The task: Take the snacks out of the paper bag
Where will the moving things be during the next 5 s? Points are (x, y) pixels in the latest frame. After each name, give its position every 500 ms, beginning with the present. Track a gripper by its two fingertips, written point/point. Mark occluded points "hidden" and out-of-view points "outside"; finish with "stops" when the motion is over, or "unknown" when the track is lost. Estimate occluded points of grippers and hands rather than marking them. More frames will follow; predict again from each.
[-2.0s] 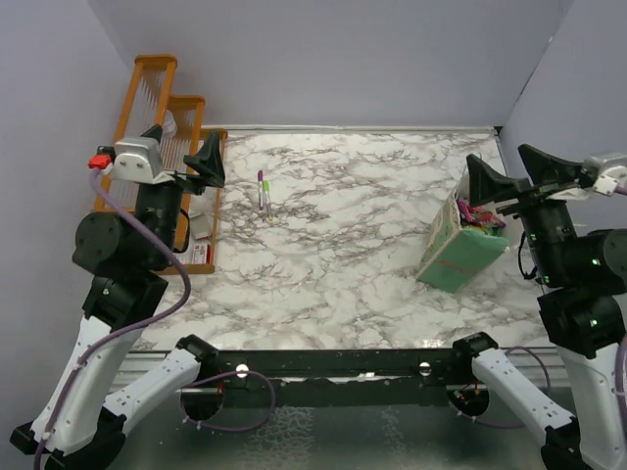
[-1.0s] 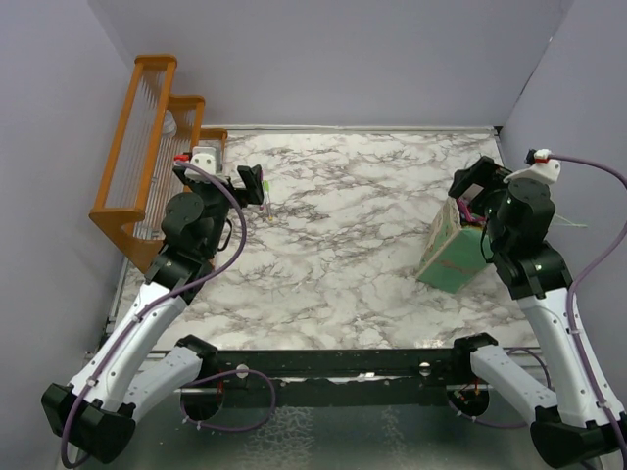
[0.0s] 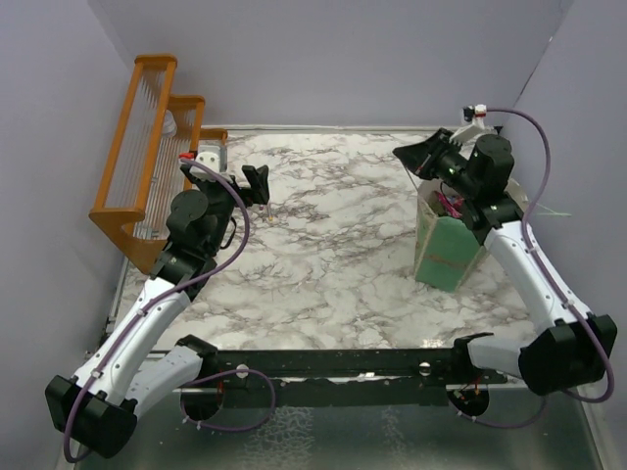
green paper bag: (458, 231) (390, 216) (340, 199) (340, 199) (340, 199) (340, 199) (340, 199) (340, 199) (336, 198) (327, 198) (304, 205)
purple snack packet: (455, 207) (389, 193) (336, 182) (336, 182) (336, 182) (336, 182) (336, 182) (336, 182) (332, 182) (321, 182) (301, 191)
robot's left gripper: (229, 162)/(266, 165) (244, 165)/(279, 170) (288, 165)/(314, 172) (305, 154)/(327, 155) (318, 146)/(336, 146) (323, 137)/(332, 136) (308, 136)/(313, 134) (314, 140)/(319, 137) (318, 134)/(318, 134) (288, 139)/(288, 139) (266, 141)/(266, 141)
robot's right gripper: (394, 150)/(396, 151) (322, 141)/(323, 141) (300, 136)/(301, 136) (299, 130)/(303, 132) (323, 117)/(348, 120) (412, 155)/(450, 157) (412, 186)/(450, 186) (411, 193)/(449, 192) (410, 194)/(449, 194) (409, 199)/(449, 196) (402, 200)/(441, 195)

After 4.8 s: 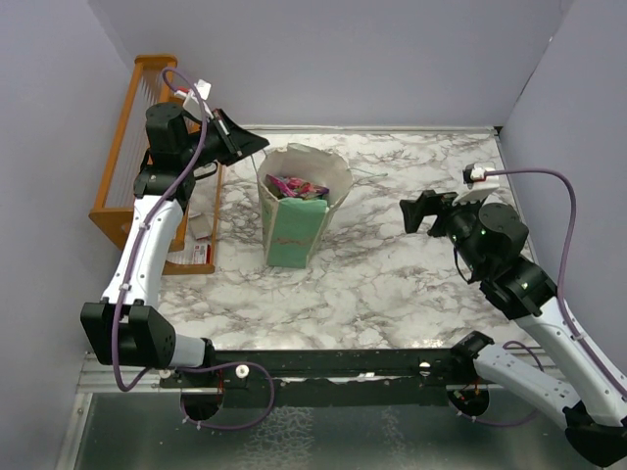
green paper bag: (301, 203) (308, 210) (319, 229) (324, 234) (326, 237) (326, 237) (317, 232) (285, 229) (290, 233) stops
purple snack packet: (298, 189) (306, 193) (322, 210) (331, 218) (337, 223) (337, 223) (329, 219) (300, 217) (303, 226) stops
robot's left gripper: (268, 140)/(268, 140) (277, 146)/(277, 146) (323, 162)/(323, 162) (359, 178)/(359, 178) (358, 177)/(358, 177) (355, 173)/(355, 173) (353, 164)/(353, 164) (329, 191)/(329, 191) (325, 205)/(325, 205) (325, 208)/(325, 208) (324, 199)/(324, 199)
robot's right gripper: (403, 200)/(442, 195) (402, 201)/(440, 195) (393, 212)/(428, 207) (383, 231)/(411, 232) (390, 238)/(418, 244) (377, 241)/(388, 243) (368, 243)/(369, 244) (320, 258)/(321, 258) (330, 261)/(340, 261) (338, 252)/(355, 234) (318, 265)/(325, 232)

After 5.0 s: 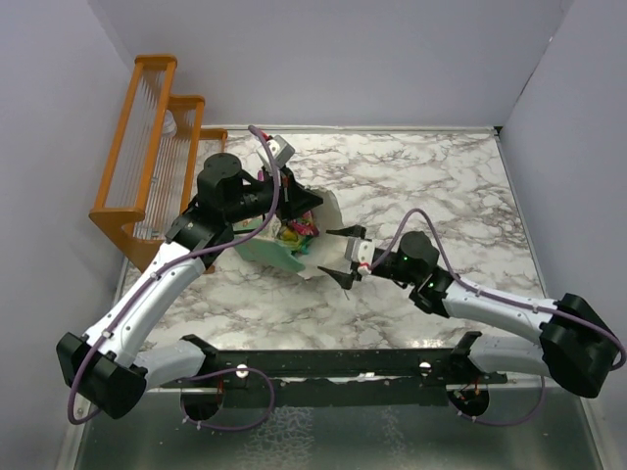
green paper bag: (290, 233) (290, 239) (290, 240) (291, 240) (292, 241) stops
purple snack packet: (303, 226) (308, 233) (311, 233) (313, 237) (319, 245) (358, 236) (410, 217) (419, 183) (409, 180) stops
yellow-green snack packet: (289, 235) (297, 250) (299, 253) (301, 256) (302, 258) (305, 257) stops
robot's left gripper: (324, 199)/(324, 199) (321, 198)/(321, 198) (321, 199)/(321, 199) (319, 197)/(319, 197) (317, 194)/(317, 194) (314, 191)/(314, 191) (309, 195)/(309, 195) (305, 199)/(305, 199) (301, 197)/(301, 197) (301, 197)/(301, 197) (296, 195)/(296, 195)
robot's right gripper: (318, 265)/(325, 232) (308, 254)/(310, 232) (303, 246)/(306, 231) (305, 241)/(306, 239) (319, 257)/(320, 255) (367, 250)/(368, 248) (405, 211)/(406, 210) (430, 174)/(431, 174) (420, 172)/(423, 172) (448, 169)/(470, 179) (391, 201)/(413, 197)

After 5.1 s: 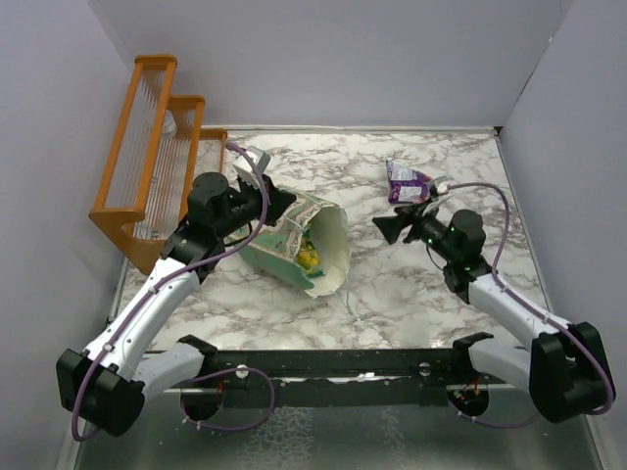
yellow-green snack packet: (308, 257) (308, 257) (308, 257) (307, 256) (307, 255) (312, 253) (339, 260) (387, 201) (417, 163) (418, 164) (413, 170)
robot's left gripper: (295, 194)/(295, 194) (298, 197)/(298, 197) (296, 208)/(296, 208) (296, 208)/(296, 208) (295, 210)/(295, 210) (293, 215)/(293, 215) (286, 211)/(286, 211) (283, 212)/(283, 212) stops
robot's right gripper: (375, 217)/(395, 208) (322, 271)/(330, 248) (304, 266)/(313, 248) (288, 259)/(305, 237) (298, 245)/(301, 242) (307, 244)/(308, 242) (343, 255)/(345, 253) (396, 214)/(399, 214) (407, 156)/(409, 155) (410, 158)/(412, 157) (405, 168)/(409, 167)

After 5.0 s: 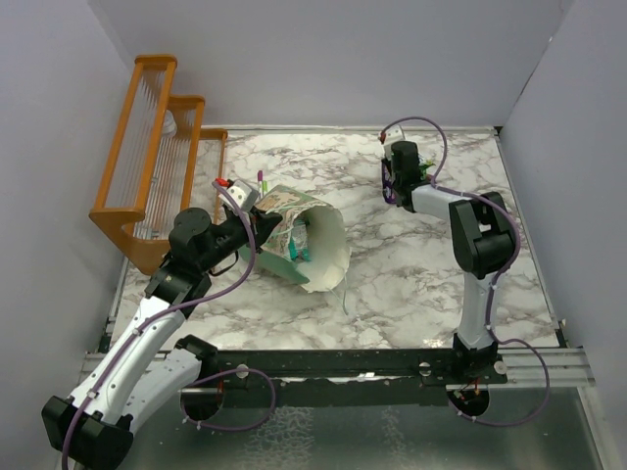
teal snack packet: (298, 242) (298, 242) (298, 242) (298, 242) (298, 242) (298, 242) (297, 242) (294, 245) hidden (284, 250) (287, 250)
robot's left gripper: (282, 215)/(282, 215) (282, 215)/(282, 215) (282, 215)/(282, 215) (283, 215)/(283, 215) (285, 220)/(285, 220) (285, 221)/(285, 221) (286, 220)/(286, 220) (288, 224)/(288, 224) stops
robot's right gripper: (405, 168)/(409, 167) (405, 171)/(410, 169) (407, 178)/(414, 176) (403, 182)/(418, 177) (392, 182)/(419, 173) (342, 243)/(357, 224) (305, 269)/(318, 254) (294, 257)/(311, 243) (278, 255)/(304, 235) (282, 244)/(296, 235) (291, 241)/(292, 240)

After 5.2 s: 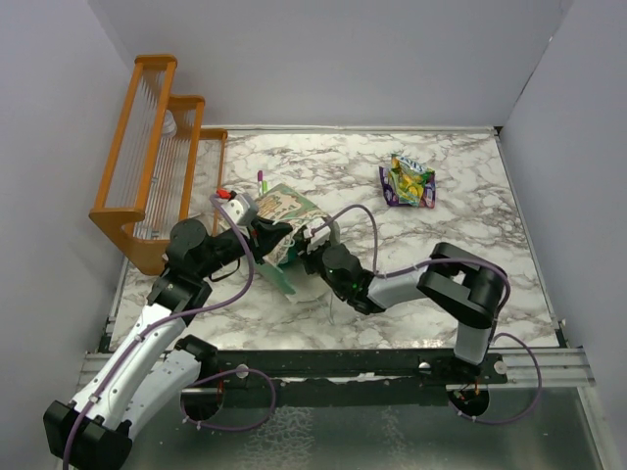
teal snack packet: (288, 250) (301, 252) (332, 249) (375, 216) (414, 147) (404, 154) (404, 159) (405, 164) stops
robot's left gripper: (292, 226)/(292, 226) (291, 223)/(291, 223) (285, 219)/(285, 219) (280, 216)/(280, 216) stops
robot's right gripper: (296, 243)/(298, 242) (309, 252)/(310, 251) (347, 260)/(348, 258) (394, 222)/(395, 221) (426, 157)/(427, 157) (416, 160)/(417, 160) (417, 173)/(418, 173) (415, 176)/(419, 176) (409, 177)/(425, 177) (404, 176)/(425, 174) (342, 250)/(353, 228)

